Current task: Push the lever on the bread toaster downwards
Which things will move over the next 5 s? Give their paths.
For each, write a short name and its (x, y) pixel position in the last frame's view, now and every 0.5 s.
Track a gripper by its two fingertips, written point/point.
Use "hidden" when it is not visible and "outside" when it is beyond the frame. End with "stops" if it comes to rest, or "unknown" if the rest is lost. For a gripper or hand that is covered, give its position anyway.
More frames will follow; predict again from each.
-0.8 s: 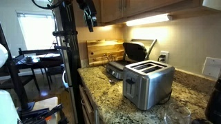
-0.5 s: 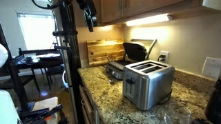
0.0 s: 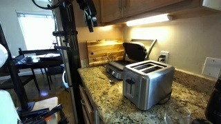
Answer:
black toaster lever: (130, 82) (130, 82) (130, 82) (130, 82) (130, 82) (130, 82) (130, 82) (130, 82) (130, 82) (130, 87) (130, 91)
gripper: (96, 27)/(92, 32) (101, 31)/(97, 34) (112, 45)/(106, 45) (113, 58)/(106, 56) (114, 57)/(107, 56) (118, 68)/(110, 64) (121, 76)/(115, 73) (125, 79)/(123, 78) (129, 81)/(129, 81) (127, 87)/(127, 87) (128, 91)/(127, 91)

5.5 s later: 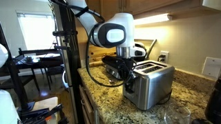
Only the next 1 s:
gripper: (127, 88)/(127, 87) (122, 71)/(122, 71) (120, 66)/(115, 64)

